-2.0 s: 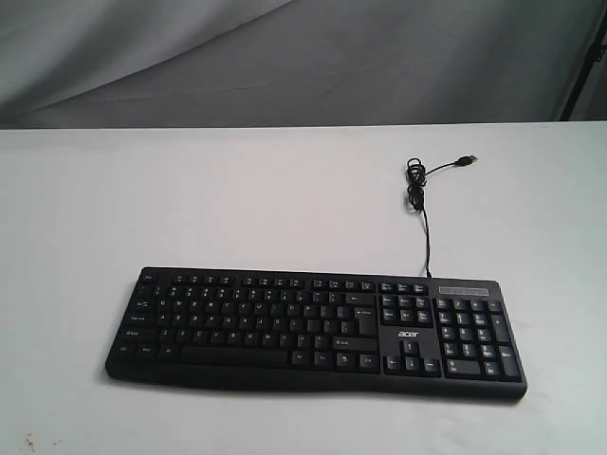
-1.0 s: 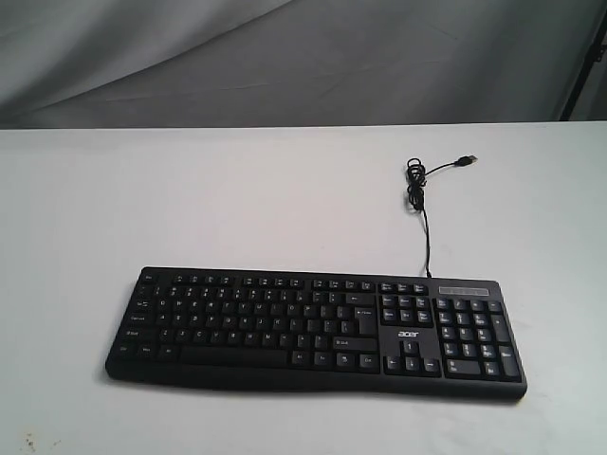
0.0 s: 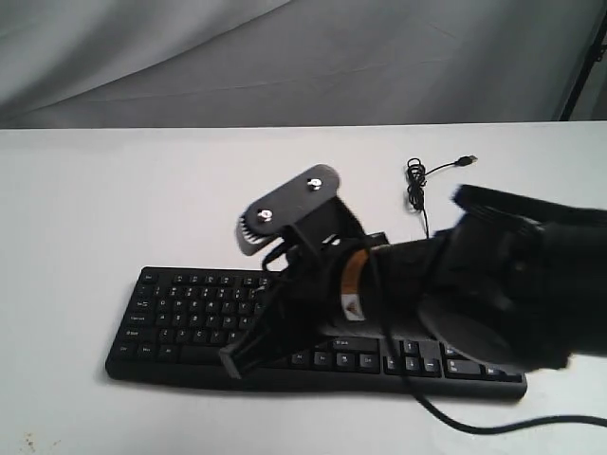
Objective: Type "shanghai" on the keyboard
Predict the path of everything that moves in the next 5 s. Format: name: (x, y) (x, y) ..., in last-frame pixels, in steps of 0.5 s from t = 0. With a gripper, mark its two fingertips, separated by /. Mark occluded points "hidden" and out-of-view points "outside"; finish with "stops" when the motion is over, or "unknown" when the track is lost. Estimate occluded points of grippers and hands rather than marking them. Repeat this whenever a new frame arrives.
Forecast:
robot's right gripper: (264, 297)/(264, 297) (189, 257)/(189, 257) (159, 297)/(159, 297) (165, 305)/(165, 305) (170, 313)/(170, 313) (174, 316)/(174, 316) (175, 313)/(175, 313) (238, 302)/(238, 302) (233, 311)/(233, 311) (240, 303)/(240, 303) (237, 312)/(237, 312)

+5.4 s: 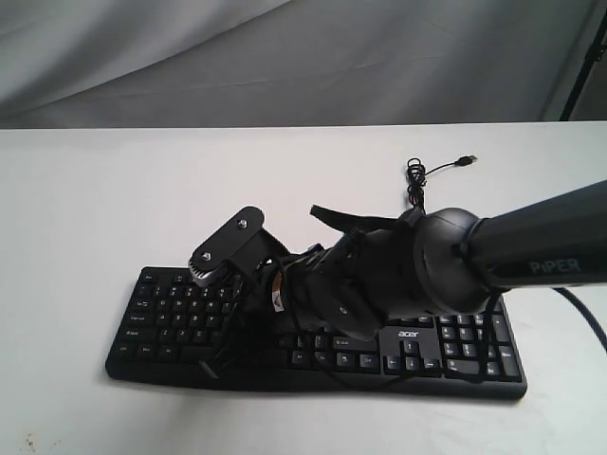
robot's right gripper: (237, 312)/(237, 312) (240, 314)/(240, 314) (155, 297)/(155, 297) (154, 308)/(154, 308) (149, 297)/(149, 297) (261, 320)/(261, 320) (237, 329)/(237, 329) (243, 328)/(243, 328) (246, 333)/(246, 333) (221, 298)/(221, 298) (219, 315)/(219, 315)

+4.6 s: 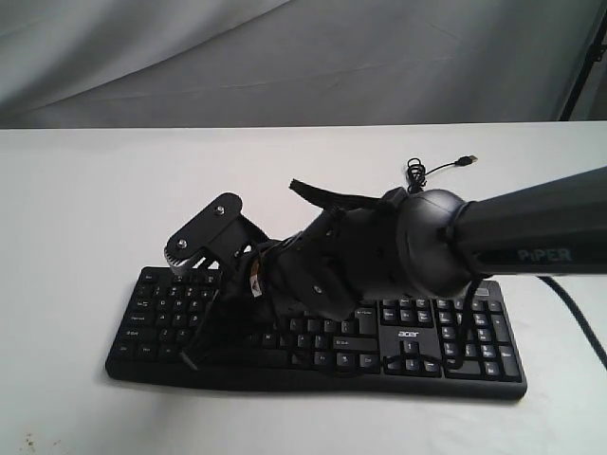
robot's right gripper: (222, 304)/(222, 304) (220, 316)/(220, 316) (221, 319)/(221, 319) (237, 312)/(237, 312) (236, 313)/(236, 313) (237, 317)/(237, 317) (236, 316)/(236, 316) (237, 315)/(237, 315) (170, 285)/(170, 285) (147, 310)/(147, 310) (151, 317)/(151, 317)

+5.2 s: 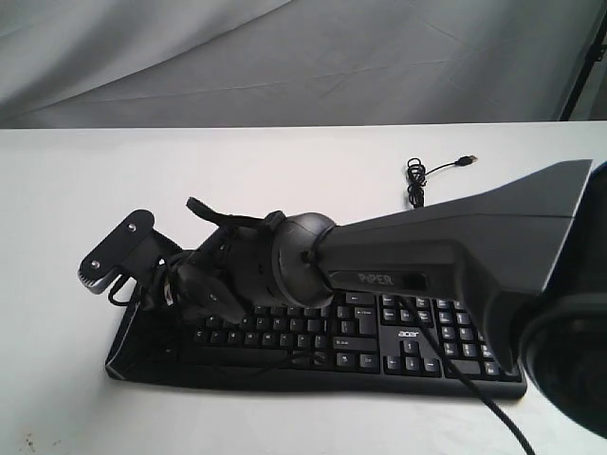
robot's right gripper: (150, 317)/(150, 317) (209, 286)/(209, 286) (268, 298)/(268, 298) (271, 292)/(271, 292) (272, 300)/(272, 300) (263, 281)/(263, 281) (311, 289)/(311, 289) (348, 316)/(348, 316) (355, 316)/(355, 316) (477, 313)/(477, 313) outside

